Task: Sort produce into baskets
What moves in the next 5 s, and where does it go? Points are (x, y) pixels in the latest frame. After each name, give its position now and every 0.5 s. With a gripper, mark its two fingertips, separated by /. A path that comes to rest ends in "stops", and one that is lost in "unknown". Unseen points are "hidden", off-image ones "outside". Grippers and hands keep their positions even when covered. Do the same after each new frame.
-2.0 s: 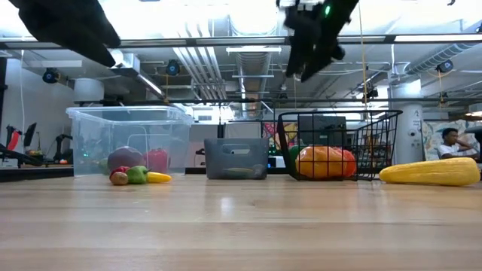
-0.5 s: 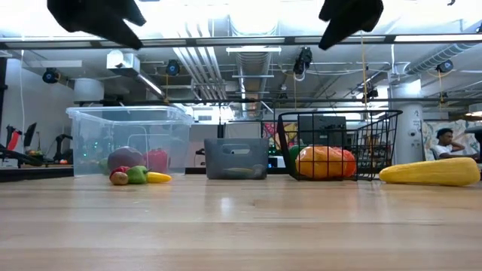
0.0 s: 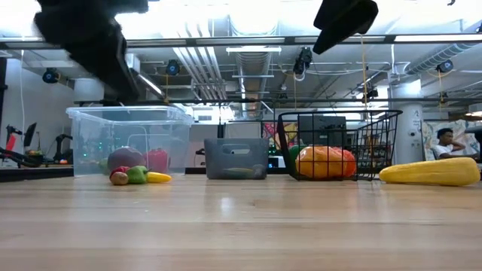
small green bell pepper: (136, 175) (136, 175) (136, 175) (137, 175) (137, 175) (138, 171) (155, 137) (182, 49) (182, 7) hidden (198, 2)
robot's left gripper: (135, 95)/(134, 98) (136, 141)/(123, 157) (141, 160)/(131, 174) (143, 170)/(135, 182) (144, 171)/(139, 180) (142, 174)/(140, 178) (160, 142)/(159, 144) (197, 35)/(195, 26) outside outside outside
robot's right gripper: (318, 29)/(317, 52) (319, 23)/(316, 49) (319, 23)/(316, 48) (320, 24)/(316, 48) (319, 24)/(316, 48) (319, 24)/(316, 49) (309, 30)/(308, 48) (220, 35)/(235, 49) outside/(199, 8) outside/(201, 11) outside/(199, 5)

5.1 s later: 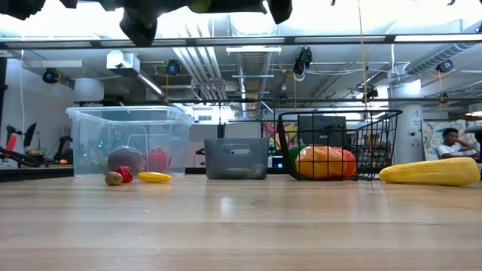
small green bell pepper: (199, 2) (230, 8) (241, 42) (246, 77) (245, 125) (240, 168) stops
robot's left gripper: outside (187, 21)/outside (135, 96)/(131, 78) (121, 109)/(116, 89) (120, 111)/(115, 92) (123, 109)/(118, 89) (146, 92)/(140, 66) (164, 51)/(156, 16) (159, 32)/(148, 2) (161, 32)/(151, 7) (161, 32)/(152, 8)
robot's right gripper: outside/(198, 5) (220, 9)/(225, 16) (235, 46)/(240, 49) (242, 88)/(247, 90) (241, 99)/(250, 102) (240, 70)/(249, 78) (297, 20)/(301, 37) (392, 36)/(392, 50) (447, 83)/(447, 84) (462, 144)/(464, 134) (461, 177)/(464, 166)

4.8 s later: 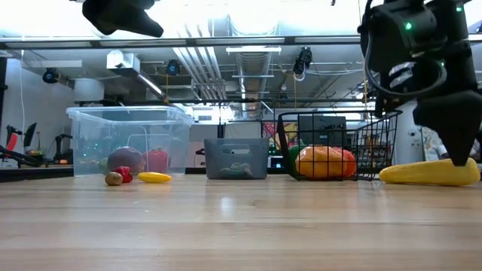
large yellow corn cob: (431, 172) (423, 172) (420, 166) (341, 79) (305, 64) (329, 98) (338, 113) (348, 127) (358, 163) stops
robot's left gripper: (161, 32)/(151, 7) (162, 32)/(152, 8) (162, 32)/(152, 7) (164, 42)/(155, 18) (161, 44)/(152, 21) (159, 44)/(150, 21) (149, 46)/(137, 21) (138, 44)/(122, 17) (137, 45)/(121, 16) (136, 45)/(122, 15) (123, 66)/(104, 43)
robot's right gripper: (466, 163)/(467, 150) (447, 181)/(450, 172) (446, 177)/(448, 172) (346, 72)/(351, 81) (302, 69)/(312, 74) (337, 105)/(346, 103) (351, 119)/(359, 114) (353, 120)/(362, 115) (351, 119)/(362, 113) (340, 94)/(350, 92) (320, 66)/(328, 72)

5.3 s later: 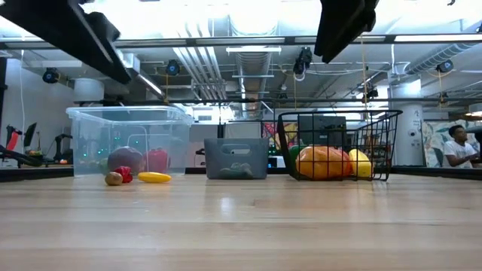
small yellow corn cob: (154, 178) (154, 178) (154, 178) (154, 178) (154, 178) (153, 178) (149, 178) (144, 176) (141, 171) (137, 166) (155, 179)
small red bell pepper: (122, 175) (122, 175) (122, 175) (122, 175) (122, 175) (122, 175) (122, 175) (119, 175) (112, 175) (105, 175) (105, 175)
robot's left gripper: (125, 81)/(106, 70) (149, 108)/(137, 112) (152, 140)/(138, 153) (158, 161)/(146, 173) (161, 170)/(149, 182) (162, 178)/(149, 188) (162, 180)/(153, 187) (156, 183)/(156, 183) (154, 159)/(154, 160) (149, 147)/(150, 148) (173, 119)/(173, 119)

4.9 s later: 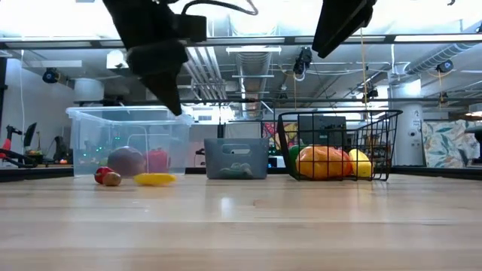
robot's left gripper: (178, 114)/(178, 114) (158, 159)/(152, 166) (158, 177)/(151, 188) (153, 190)/(151, 194) (163, 172)/(162, 172) (203, 93)/(203, 93) outside outside outside outside outside
robot's right gripper: (317, 52)/(321, 57) (320, 46)/(324, 54) (318, 43)/(322, 51) (318, 43)/(322, 51) (320, 39)/(323, 48) (261, 12)/(265, 29) outside outside outside outside outside

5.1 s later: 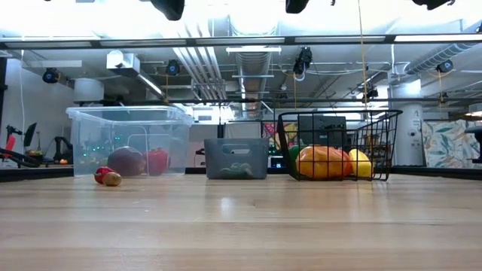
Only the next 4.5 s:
small yellow corn cob: hidden hidden (241, 68) (249, 92) (244, 155) (242, 172) stops
robot's left gripper: outside (212, 41)/(207, 24) (130, 119)/(127, 109) (119, 129)/(115, 124) (117, 131)/(112, 126) (87, 141)/(78, 130) outside outside outside outside
robot's right gripper: outside outside (239, 63)/(239, 63) (248, 86)/(248, 86) (245, 87)/(249, 88) (241, 83)/(248, 87) (234, 66)/(240, 71) (231, 60)/(237, 66) stops

